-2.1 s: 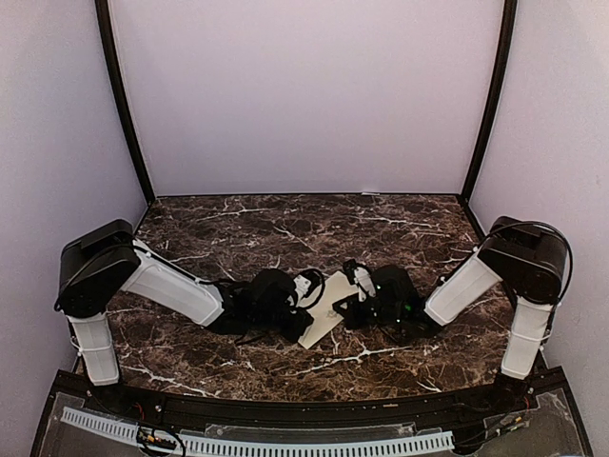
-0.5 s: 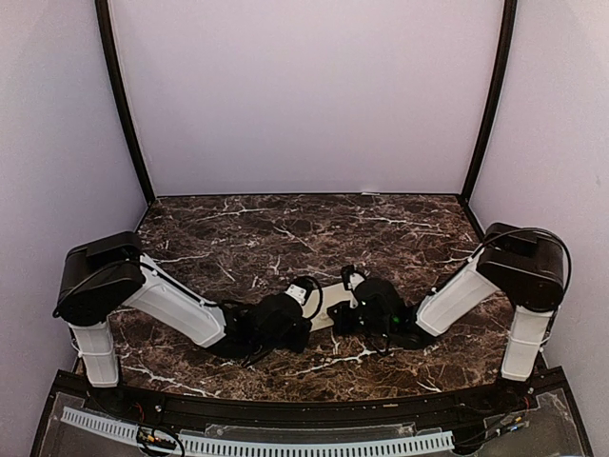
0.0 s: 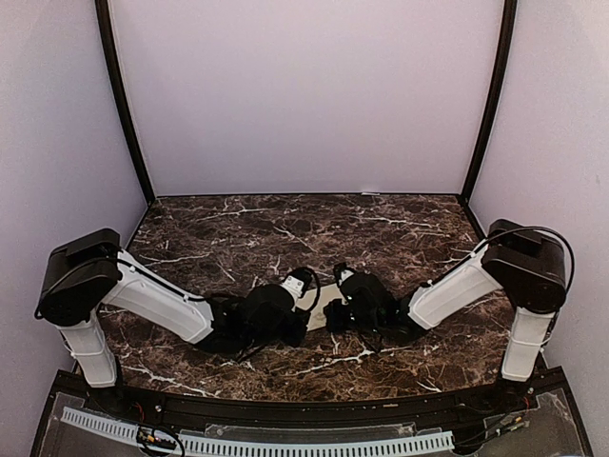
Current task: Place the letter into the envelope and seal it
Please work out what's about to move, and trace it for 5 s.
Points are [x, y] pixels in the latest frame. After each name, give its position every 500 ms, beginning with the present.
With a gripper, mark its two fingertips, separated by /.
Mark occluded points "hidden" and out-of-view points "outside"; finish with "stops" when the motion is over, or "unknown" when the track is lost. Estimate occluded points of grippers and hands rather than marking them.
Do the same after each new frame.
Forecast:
robot's left gripper: [307, 313]/[308, 314] [307, 317]/[308, 318] [299, 316]/[301, 317] [315, 301]/[317, 302] [303, 308]/[305, 309] [282, 315]/[283, 316] [290, 302]/[292, 303] [302, 315]/[304, 316] [280, 320]/[282, 320] [304, 295]/[306, 296] [315, 310]/[318, 311]

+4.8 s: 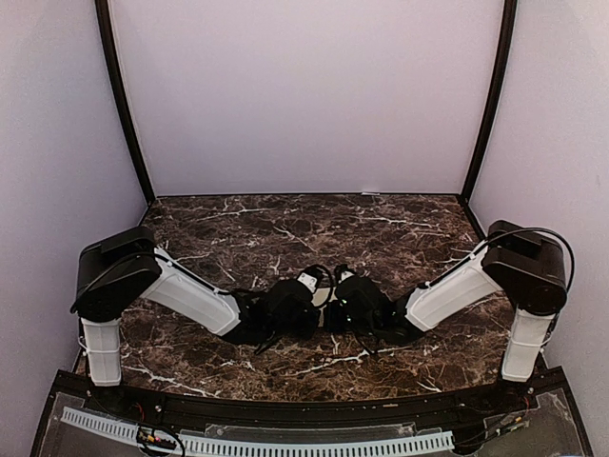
cream envelope: [314, 308] [319, 309] [324, 310] [330, 311] stops
green and white glue stick: hidden hidden hidden hidden hidden hidden [377, 301] [350, 290] [320, 286] [281, 298] [263, 301]
robot's left gripper: [314, 310]/[317, 311] [313, 310]/[315, 311] [311, 309]/[313, 310] [298, 305]/[302, 307] [287, 302]/[296, 306] [287, 302]/[296, 307] [289, 303]/[297, 308] [284, 303]/[292, 309] [284, 321]/[285, 335] [275, 326]/[271, 345] [272, 321]/[269, 340]
robot's right gripper: [326, 314]/[326, 314] [336, 317]/[336, 317] [350, 323]/[350, 323] [362, 324]/[372, 322] [382, 304]/[404, 296] [381, 308]/[396, 301] [387, 309]/[393, 307] [360, 271]/[365, 269] [314, 298]/[317, 292] [271, 310]/[274, 304] [255, 305]/[259, 299]

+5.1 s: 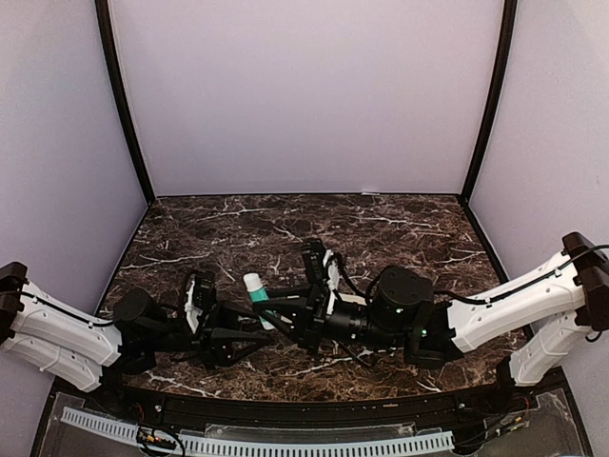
green and white glue stick: [260, 301] [253, 308] [254, 306] [255, 305] [257, 300] [260, 307] [259, 323] [259, 340] [265, 323] [269, 300] [270, 307]
robot's left gripper: [270, 320]/[267, 339] [268, 319]/[265, 333] [267, 321]/[264, 332] [268, 318]/[267, 328] [267, 310]/[270, 319] [266, 310]/[269, 319] [263, 335]/[260, 346] [263, 359]/[257, 371] [269, 335]/[267, 346] [271, 307]/[274, 316] [272, 319]/[273, 329]
robot's right gripper: [254, 307]/[258, 301] [246, 316]/[250, 310] [246, 314]/[249, 307] [246, 312]/[262, 294] [236, 299]/[257, 284] [249, 299]/[257, 293] [249, 325]/[253, 317] [246, 350]/[247, 341] [259, 330]/[270, 308] [256, 300]/[267, 291] [259, 310]/[265, 303]

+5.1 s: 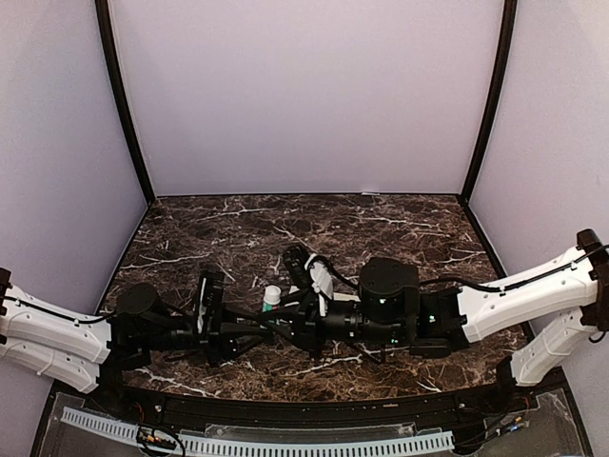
green and white glue stick: [270, 310] [265, 328] [266, 316] [267, 303] [265, 302] [269, 314] [270, 329] [269, 330] [265, 322] [260, 313] [254, 308]
robot's left gripper: [272, 324]/[272, 334] [271, 348]/[267, 359] [276, 329]/[274, 340] [275, 317]/[275, 326] [272, 316]/[272, 326] [262, 302]/[261, 335] [266, 312]/[265, 334] [267, 320]/[266, 330] [263, 308]/[262, 316] [255, 300]/[254, 306] [251, 297]/[249, 303]
robot's right gripper: [259, 315]/[264, 308] [252, 341]/[253, 332] [253, 323]/[259, 308] [249, 312]/[260, 299] [251, 309]/[256, 302] [259, 323]/[264, 314] [260, 343]/[264, 334] [258, 346]/[261, 337] [270, 353]/[281, 320] [265, 334]/[277, 307] [249, 331]/[261, 307]

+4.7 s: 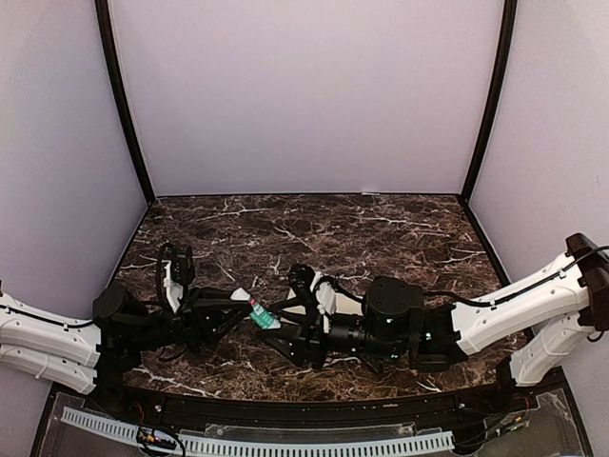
green and white glue stick: [256, 309] [252, 306] [250, 304] [249, 302] [270, 302] [293, 302] [313, 312] [321, 319] [319, 323] stops
robot's left gripper: [252, 298]/[250, 304] [249, 296]/[247, 302] [246, 294]/[245, 300] [246, 292]/[245, 298] [247, 292]/[245, 298] [237, 276]/[251, 290] [220, 302]/[245, 311] [213, 312]/[234, 318] [219, 318]/[237, 323] [227, 316]/[236, 318] [232, 315]/[240, 317]
robot's right gripper: [257, 335]/[269, 311] [243, 326]/[253, 305] [243, 323]/[251, 306] [241, 314]/[248, 302] [243, 314]/[248, 304] [282, 307]/[288, 299] [312, 320]/[318, 313] [315, 323]/[321, 316] [312, 328]/[318, 321] stops

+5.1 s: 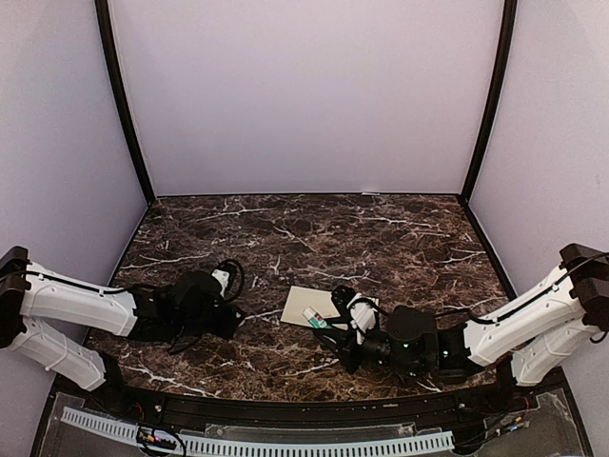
green and white glue stick: [321, 325] [341, 320] [341, 328] [333, 332] [333, 331] [332, 329] [331, 328] [330, 328] [330, 326] [329, 319] [325, 308]
white glue cap: [239, 319] [270, 308] [292, 311] [305, 319] [306, 315] [307, 312] [308, 311] [311, 314] [312, 312] [313, 304] [311, 293]
robot's left gripper: [236, 312]/[244, 314] [269, 295]/[273, 298] [291, 298]/[291, 303] [306, 306]/[306, 310] [310, 304]/[310, 309] [308, 297]/[309, 302] [307, 296]/[308, 301] [310, 300]/[311, 305] [311, 300]/[312, 304] [312, 293]/[314, 297] [310, 278]/[312, 281]
robot's right gripper: [314, 331]/[320, 324] [334, 325]/[339, 317] [334, 336]/[336, 327] [326, 341]/[328, 332] [325, 341]/[327, 331] [326, 337]/[328, 328] [324, 337]/[327, 328] [323, 338]/[326, 328] [322, 336]/[325, 326] [320, 326]/[324, 316] [310, 309]/[316, 300]

